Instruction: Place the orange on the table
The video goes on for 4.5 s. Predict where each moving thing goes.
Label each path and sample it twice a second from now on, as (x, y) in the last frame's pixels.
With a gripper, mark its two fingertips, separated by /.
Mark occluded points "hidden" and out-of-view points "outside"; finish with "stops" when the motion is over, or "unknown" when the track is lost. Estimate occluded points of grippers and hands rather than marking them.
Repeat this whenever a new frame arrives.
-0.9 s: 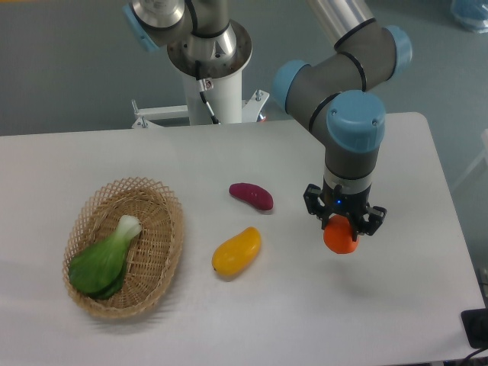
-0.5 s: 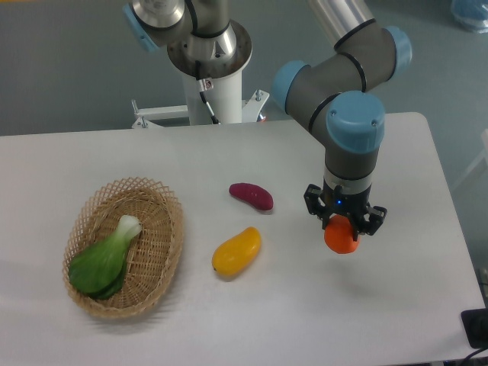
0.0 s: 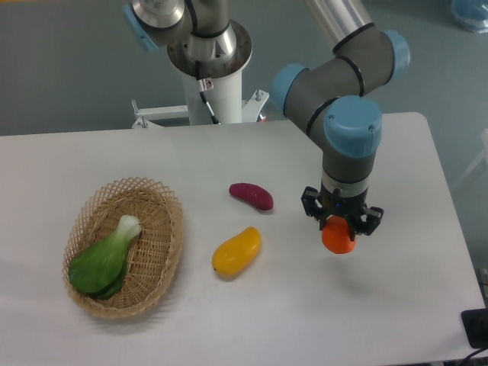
orange: (339, 236) (326, 241) (319, 245) (313, 248) (307, 249) (299, 261) (284, 265) (278, 249) stops
gripper: (348, 236)/(330, 230) (332, 240)/(316, 234) (326, 245)/(310, 239) (322, 247)/(304, 241) (324, 247)/(292, 235) (331, 248)/(291, 235) (346, 244)/(304, 232) (374, 237)/(330, 221) (398, 231)/(353, 215) (400, 232)/(356, 212)

